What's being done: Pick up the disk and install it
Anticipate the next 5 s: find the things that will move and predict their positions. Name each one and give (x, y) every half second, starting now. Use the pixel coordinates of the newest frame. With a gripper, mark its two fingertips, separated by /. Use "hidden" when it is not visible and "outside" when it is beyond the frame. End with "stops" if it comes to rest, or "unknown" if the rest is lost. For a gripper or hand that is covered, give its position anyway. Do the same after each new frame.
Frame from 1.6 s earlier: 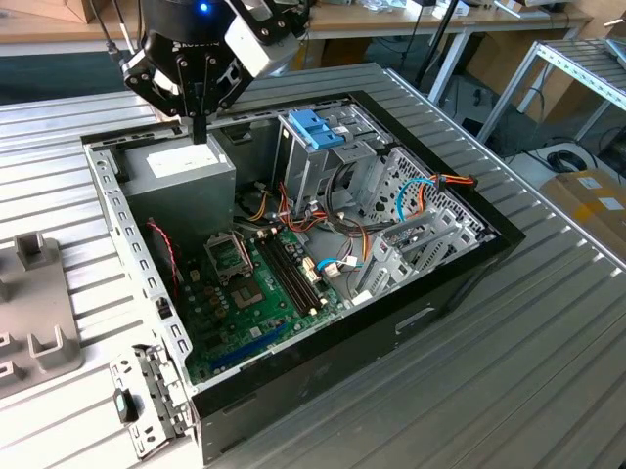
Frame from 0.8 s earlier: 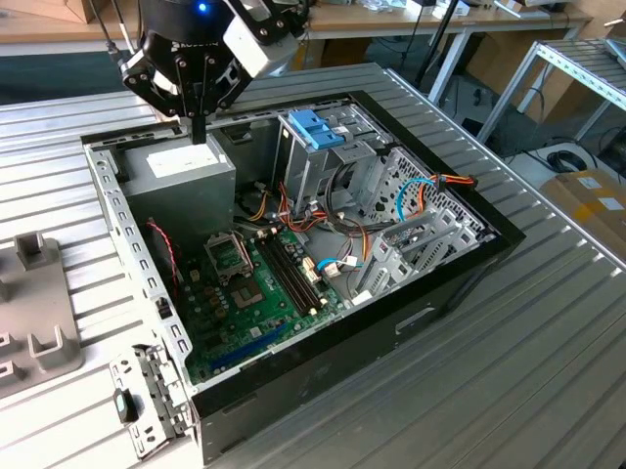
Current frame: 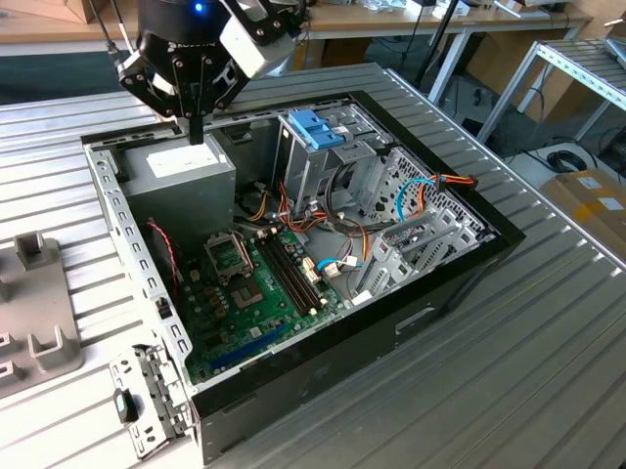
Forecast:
gripper: (200, 145)/(200, 145) (199, 145)/(199, 145) (198, 145)/(198, 145) (196, 145)/(196, 145) (195, 146)/(195, 146) (194, 146)/(194, 146) (193, 146)/(193, 146) (190, 147)/(190, 147) stops

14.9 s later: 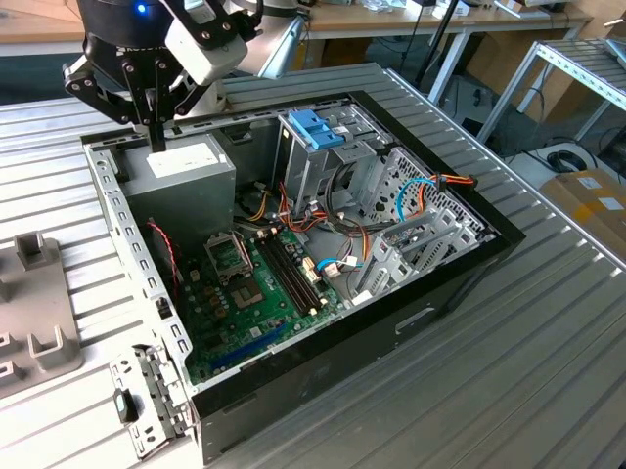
gripper: (164, 153)/(164, 153) (162, 153)/(162, 153) (161, 153)/(161, 153) (160, 153)/(160, 153) (159, 153)/(159, 154) (158, 154)/(158, 154) (157, 154)/(157, 154) (156, 154)/(156, 154) (155, 154)/(154, 155) stops

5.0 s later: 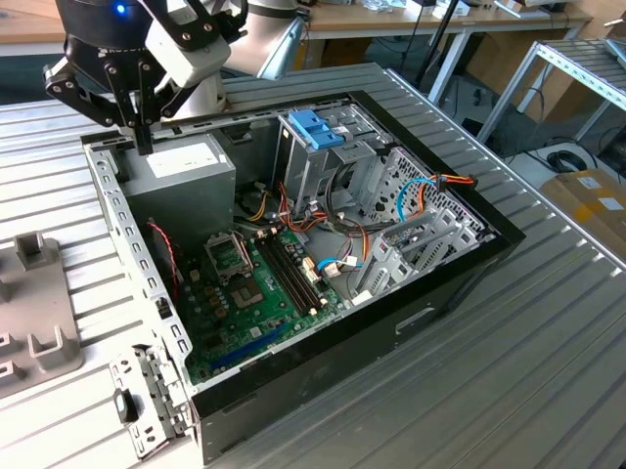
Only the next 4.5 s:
gripper: (151, 155)/(151, 155) (149, 156)/(149, 156) (148, 156)/(148, 156) (147, 156)/(147, 156) (144, 157)/(144, 157) (140, 158)/(140, 158) stops

